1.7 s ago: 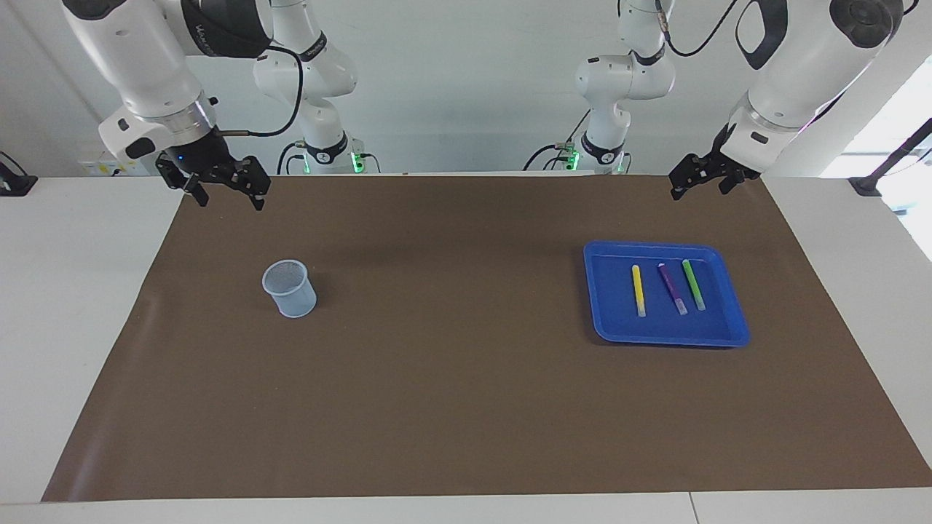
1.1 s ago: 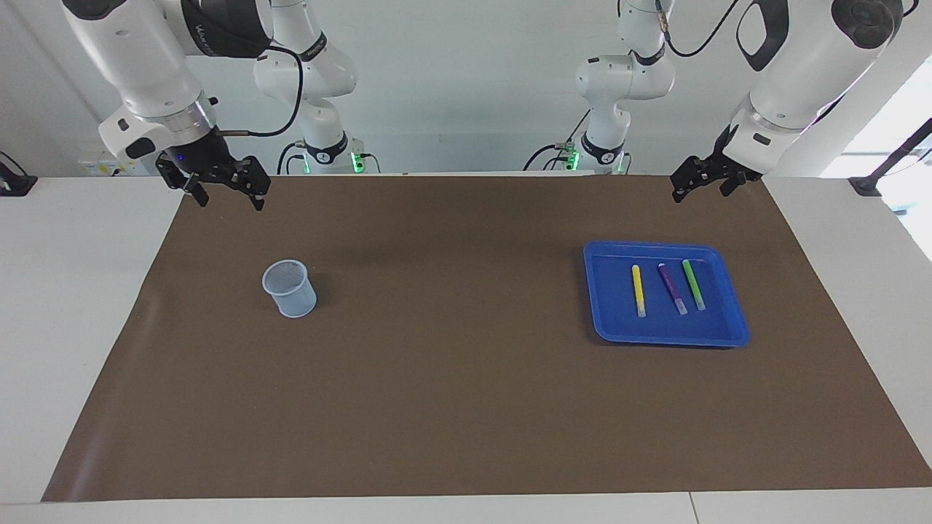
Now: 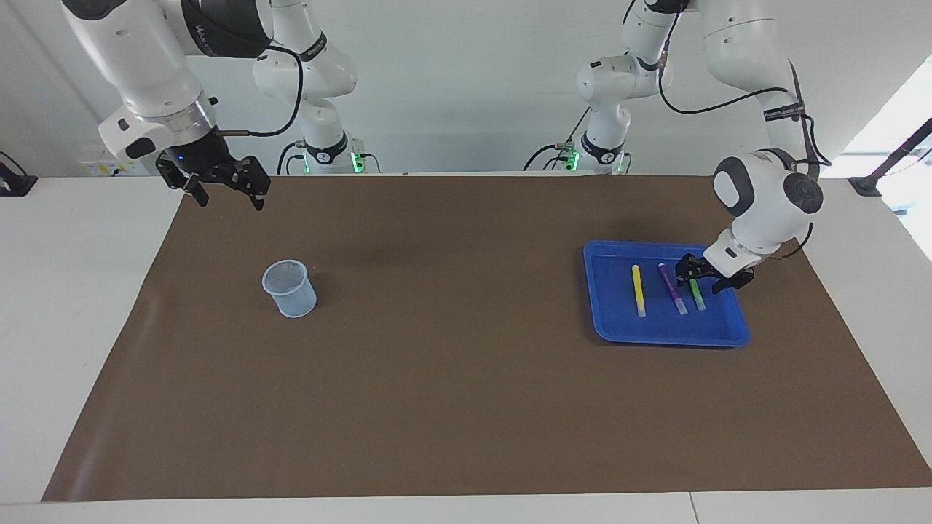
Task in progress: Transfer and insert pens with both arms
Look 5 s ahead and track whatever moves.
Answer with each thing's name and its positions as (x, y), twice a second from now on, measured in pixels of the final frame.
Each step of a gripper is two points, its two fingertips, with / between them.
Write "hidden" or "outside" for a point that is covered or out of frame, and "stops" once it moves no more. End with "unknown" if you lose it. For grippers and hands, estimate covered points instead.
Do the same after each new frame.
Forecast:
green pen: (693, 285) (693, 285) (693, 285) (694, 285) (696, 284) (700, 275) (643, 233) (584, 195) (534, 169) (511, 170) (510, 162)
robot's left gripper: (681, 286)/(713, 293) (680, 289)/(708, 294) (683, 288)/(709, 293) (684, 287)/(704, 291) (691, 289)/(698, 290) (699, 280)/(706, 280) (642, 242)/(647, 238) (568, 189)/(570, 184) (528, 175)/(527, 169) (511, 176)/(509, 170) (509, 168)/(507, 161)
robot's right gripper: (205, 202)/(256, 206) (205, 202)/(256, 206) (205, 202)/(256, 206) (205, 202)/(256, 206) (205, 202)/(256, 206) (207, 202)/(258, 206) (254, 200)/(302, 194) (332, 182)/(375, 164) (417, 167)/(459, 146) (467, 162)/(509, 142) (467, 166)/(509, 147)

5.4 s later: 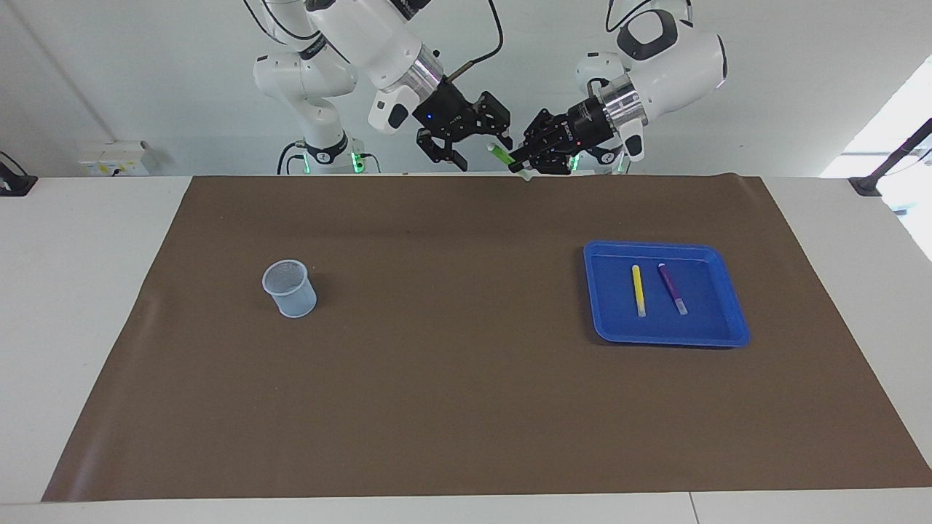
green pen: (510, 162) (508, 160) (508, 160) (507, 160) (484, 172) (408, 206) (332, 234) (287, 252) (278, 268) (280, 282) (283, 288)
robot's left gripper: (510, 168)/(507, 161) (509, 168)/(507, 161) (509, 168)/(507, 161) (507, 168)/(505, 161) (515, 177)/(506, 148) (531, 188)/(530, 160) (608, 204)/(622, 190) (651, 250)/(681, 243) (663, 276)/(697, 270) (668, 278)/(702, 272) (666, 289)/(698, 283)
robot's right gripper: (466, 167)/(508, 147) (466, 161)/(508, 140) (480, 160)/(502, 148) (491, 154)/(499, 150) (474, 164)/(482, 160) (390, 203)/(399, 200) (316, 227)/(324, 226) (268, 243)/(277, 243) (266, 257)/(274, 256) (268, 272)/(277, 272) (274, 278)/(282, 278)

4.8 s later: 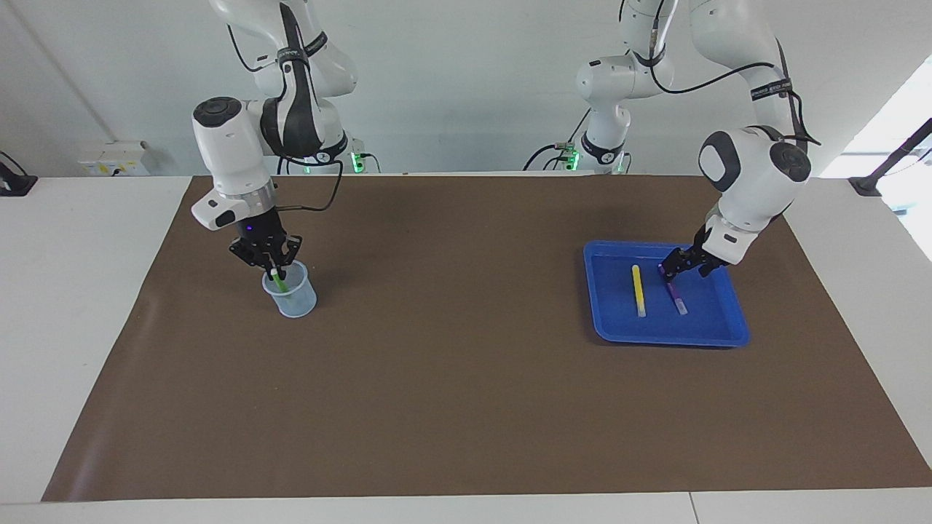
purple pen: (671, 288) (671, 288) (671, 288) (672, 288) (674, 286) (681, 277) (676, 249) (603, 210) (536, 188) (474, 173) (476, 176)
robot's left gripper: (668, 282)/(701, 276) (663, 298)/(693, 294) (667, 298)/(684, 296) (671, 297)/(677, 296) (671, 296)/(677, 295) (678, 288)/(684, 287) (675, 258)/(681, 256) (609, 220)/(612, 216) (528, 197)/(528, 191) (474, 184)/(473, 178) (476, 185)/(474, 179)
robot's right gripper: (273, 278)/(281, 278) (274, 278)/(282, 278) (267, 278)/(288, 277) (252, 273)/(296, 272) (230, 245)/(278, 244) (209, 207)/(261, 209) (206, 200)/(259, 202) (241, 201)/(292, 198) (328, 197)/(373, 185) (408, 177)/(452, 162) (429, 176)/(472, 161)

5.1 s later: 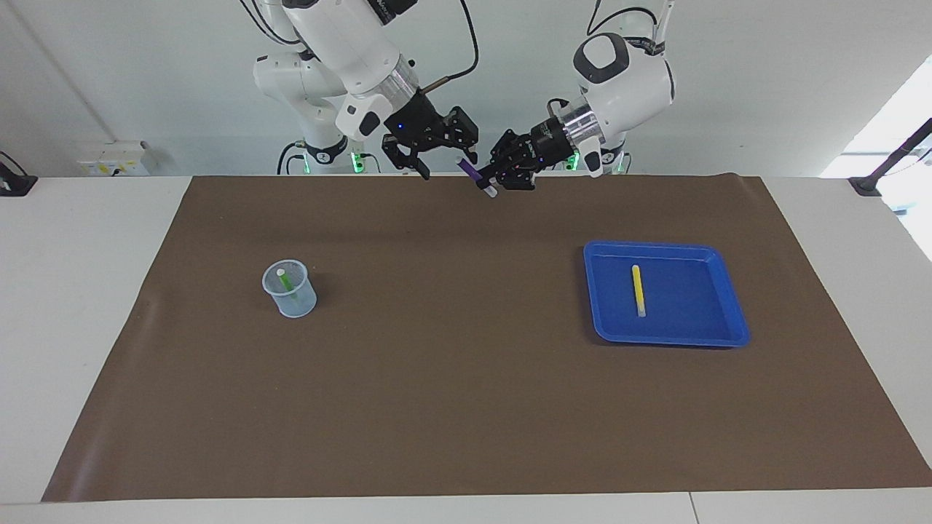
purple pen: (476, 176) (476, 178) (476, 178) (475, 178) (468, 180) (398, 196) (325, 202) (298, 218) (279, 236) (275, 247) (278, 262)
robot's left gripper: (476, 186)/(475, 179) (477, 187)/(475, 180) (478, 187)/(476, 180) (479, 187)/(476, 181) (483, 193)/(477, 178) (507, 209)/(490, 173) (586, 240)/(559, 205) (630, 249)/(596, 215) (621, 245)/(596, 215) (608, 239)/(608, 220) (614, 259)/(639, 248)
robot's right gripper: (429, 176)/(472, 161) (438, 167)/(482, 152) (455, 170)/(475, 162) (462, 169)/(471, 166) (457, 173)/(465, 170) (388, 188)/(397, 186) (308, 193)/(318, 192) (279, 214)/(288, 213) (268, 227)/(277, 225) (264, 237)/(273, 235) (266, 251)/(275, 249)

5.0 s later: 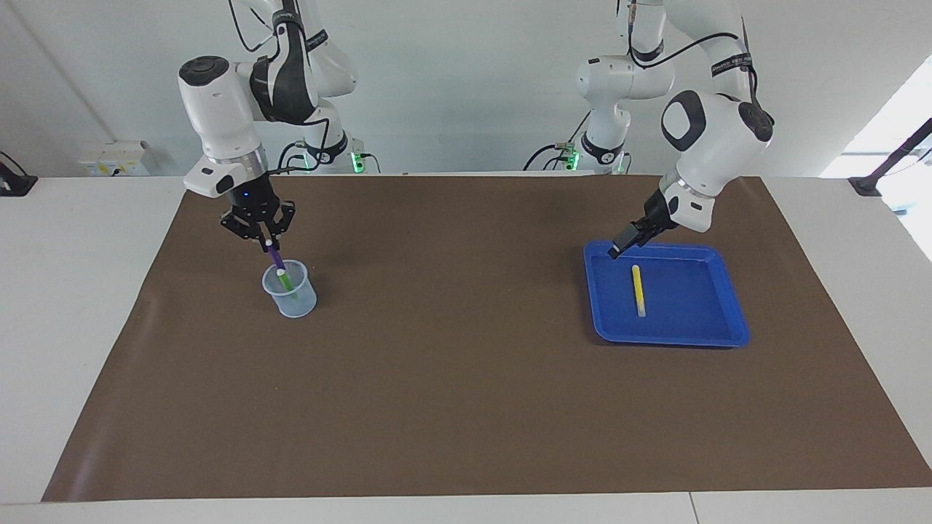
purple pen: (278, 262) (278, 274) (280, 278) (282, 279) (285, 279) (292, 278) (295, 293) stops
yellow pen: (638, 290) (638, 290) (638, 290) (640, 290) (644, 288) (652, 277) (625, 248) (560, 208) (498, 190) (472, 184) (469, 186)
robot's left gripper: (613, 258)/(637, 247) (637, 281)/(671, 283) (627, 294)/(655, 299) (632, 296)/(649, 299) (637, 296)/(644, 298) (651, 284)/(659, 284) (622, 255)/(627, 252) (561, 213)/(562, 208) (501, 198)/(500, 191) (469, 190)/(467, 184) (469, 195)/(467, 188)
robot's right gripper: (266, 250)/(275, 249) (265, 261)/(274, 259) (267, 266)/(276, 264) (268, 268)/(276, 267) (256, 269)/(285, 264) (252, 269)/(287, 263) (243, 268)/(284, 261) (229, 243)/(273, 239) (210, 207)/(259, 206) (224, 199)/(273, 198) (316, 181)/(361, 168)

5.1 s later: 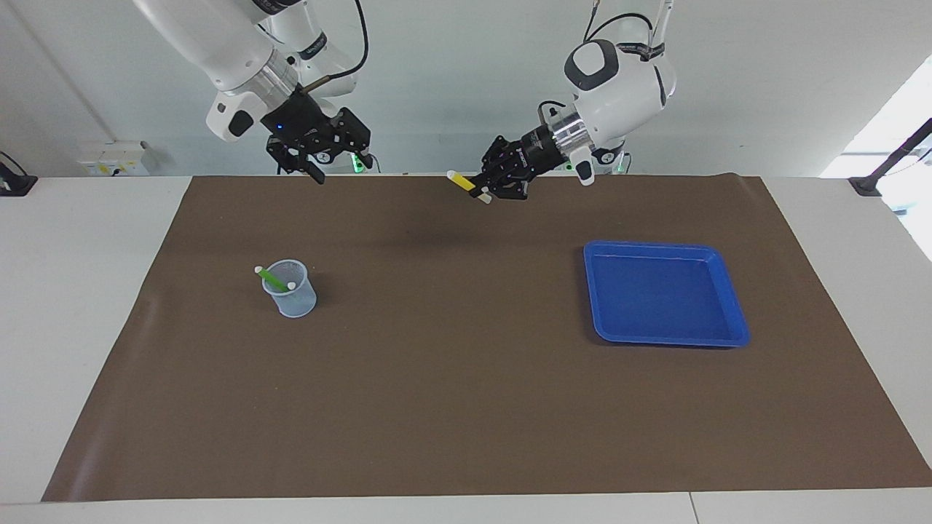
yellow pen: (469, 186) (470, 188) (472, 189) (472, 189) (472, 189) (472, 189) (463, 194) (447, 203) (374, 226) (322, 243) (307, 256)
robot's left gripper: (469, 195)/(467, 188) (471, 196)/(468, 188) (472, 196)/(469, 189) (473, 197)/(470, 190) (473, 197)/(470, 190) (473, 197)/(470, 190) (474, 198)/(471, 191) (484, 206)/(471, 179) (516, 223)/(492, 184) (588, 250)/(555, 215) (633, 264)/(598, 234)
robot's right gripper: (323, 180)/(367, 165) (390, 181)/(434, 167) (428, 183)/(471, 171) (430, 185)/(473, 174) (439, 186)/(476, 176) (448, 188)/(473, 181) (458, 187)/(466, 185) (444, 197)/(452, 194) (355, 228)/(364, 227) (291, 243)/(301, 242) (274, 251)/(283, 250)

